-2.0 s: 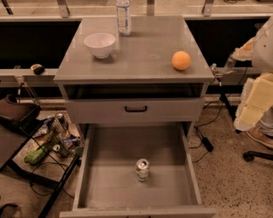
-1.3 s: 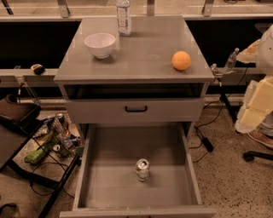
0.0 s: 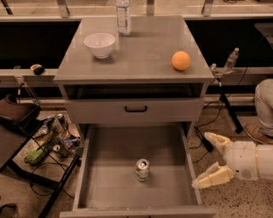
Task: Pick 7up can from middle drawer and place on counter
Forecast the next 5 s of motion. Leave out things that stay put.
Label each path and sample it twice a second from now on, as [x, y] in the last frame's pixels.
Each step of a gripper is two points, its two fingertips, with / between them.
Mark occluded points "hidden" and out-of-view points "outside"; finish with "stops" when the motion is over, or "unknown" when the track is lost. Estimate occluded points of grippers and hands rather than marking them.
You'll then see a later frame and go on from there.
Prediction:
7up can: [142, 170] [142, 170] [142, 170] [142, 170] [142, 170] [142, 170] [142, 170] [142, 170] [142, 171] [149, 164] [159, 151]
white gripper with yellow fingers: [194, 184]/[205, 135] [182, 183]/[194, 135] [169, 182]/[184, 135] [158, 181]/[173, 137] [147, 182]/[161, 140] [137, 182]/[149, 143] [132, 181]/[141, 150] [131, 177]/[138, 156] [132, 175]/[137, 159] [139, 169]/[144, 152] [148, 154]/[154, 138]

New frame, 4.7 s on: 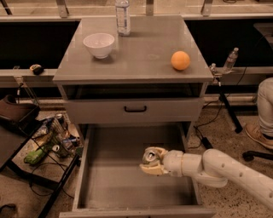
7up can: [151, 162] [163, 146] [171, 132] [177, 118] [184, 103] [194, 67] [203, 25] [204, 5] [200, 2] [203, 3] [197, 7]
white gripper with yellow fingers: [141, 166]/[146, 149] [152, 148]/[158, 132] [160, 131]/[166, 116] [167, 115]/[173, 101] [173, 99]/[179, 86] [181, 60]/[187, 48] [189, 14]/[195, 6] [192, 0]/[198, 0] [189, 0]/[195, 0] [192, 0]/[198, 0] [187, 2]/[193, 1]

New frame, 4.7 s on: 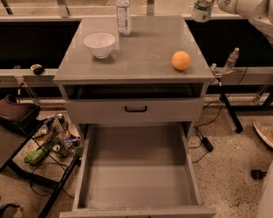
7up can: [204, 3] [194, 8] [183, 14] [175, 19] [172, 23] [168, 27] [167, 29] [166, 29] [165, 29] [164, 31] [163, 32]
white gripper with yellow fingers: [194, 0]/[200, 0] [183, 3]/[189, 1] [173, 6]/[179, 2] [165, 10]/[171, 4] [163, 14]/[169, 9] [160, 19]/[167, 13] [160, 20]/[166, 14] [157, 20]/[165, 14] [154, 20]/[165, 14] [151, 20]/[167, 15] [148, 20]/[168, 15]

